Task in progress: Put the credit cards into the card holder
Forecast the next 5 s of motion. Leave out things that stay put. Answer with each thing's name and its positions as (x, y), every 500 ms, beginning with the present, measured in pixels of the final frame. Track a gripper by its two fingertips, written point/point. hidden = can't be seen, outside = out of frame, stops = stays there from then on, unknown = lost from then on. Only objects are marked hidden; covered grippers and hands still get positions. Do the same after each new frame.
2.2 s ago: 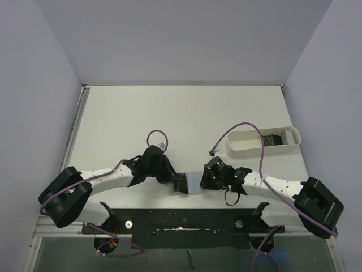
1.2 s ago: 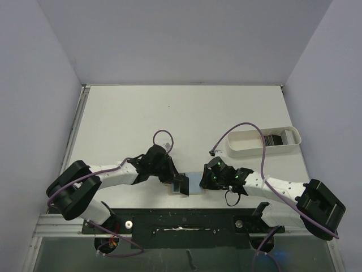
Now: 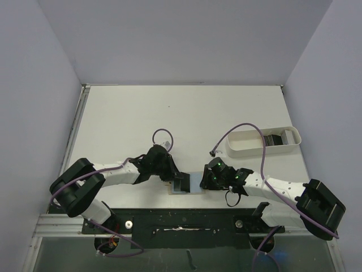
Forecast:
black credit card: (183, 182) (184, 182) (184, 182) (184, 182) (185, 182) (186, 182) (188, 182) (189, 182) (189, 182) (192, 183) (195, 183)
robot's left gripper: (183, 177)/(183, 177) (184, 177)/(184, 177) (180, 177)/(184, 175) (177, 178)/(182, 176) (178, 179)/(183, 177) (180, 181)/(185, 179) (183, 181)/(188, 180) (182, 180)/(187, 178) (184, 179)/(189, 177) (187, 179)/(192, 177) (190, 180)/(195, 178)

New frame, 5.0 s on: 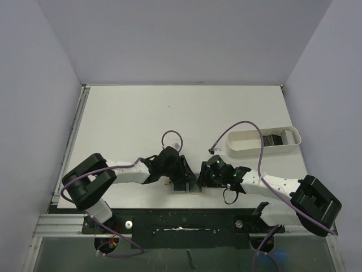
robot's left gripper: (190, 180)/(195, 178) (190, 180)/(195, 178) (173, 176)/(180, 174) (165, 183)/(170, 181) (163, 183)/(167, 183) (157, 185)/(163, 183) (154, 180)/(160, 179) (159, 182)/(168, 180) (163, 183)/(164, 183) (166, 184)/(166, 184) (167, 184)/(167, 184)

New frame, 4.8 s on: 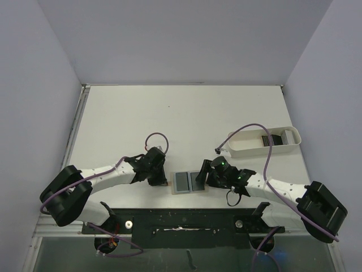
robot's left gripper: (167, 184)/(167, 184) (168, 184)/(168, 184) (169, 184)/(169, 184) (174, 184)/(174, 184) (176, 184)/(176, 184) stops
robot's right gripper: (197, 179)/(208, 181) (197, 178)/(208, 180) (196, 177)/(207, 179) (194, 177)/(204, 179) (188, 171)/(198, 174) (184, 175)/(194, 177) (184, 176)/(193, 177) (185, 175)/(192, 176) (185, 175)/(193, 176) (182, 179)/(187, 179) (186, 181)/(189, 181)

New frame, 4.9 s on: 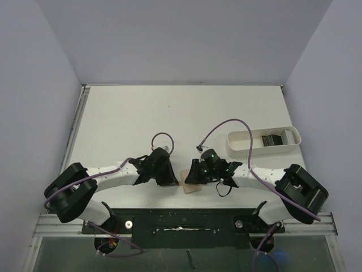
robot's left gripper: (177, 184)/(178, 183) (177, 184)/(178, 183) (180, 182)/(181, 182) (174, 171)/(176, 170) (181, 174)/(182, 174) stops
robot's right gripper: (186, 181)/(188, 181) (193, 179)/(195, 179) (190, 181)/(192, 181) (189, 181)/(191, 181) (189, 181)/(191, 181) (189, 181)/(191, 181) (182, 180)/(186, 179) (177, 178)/(181, 178) stops

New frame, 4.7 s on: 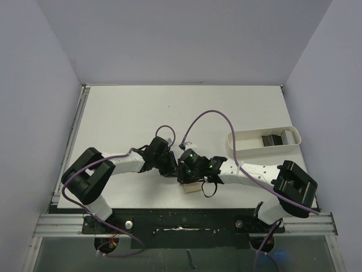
robot's right gripper: (179, 180)/(180, 179) (179, 180)/(181, 180) (180, 181)/(181, 181) (181, 181)/(182, 180) (187, 180)/(187, 180) (190, 180)/(191, 180) (190, 180)/(190, 180) (192, 180)/(195, 179) (192, 180)/(195, 180) (190, 180)/(192, 180) (191, 180)/(191, 180)

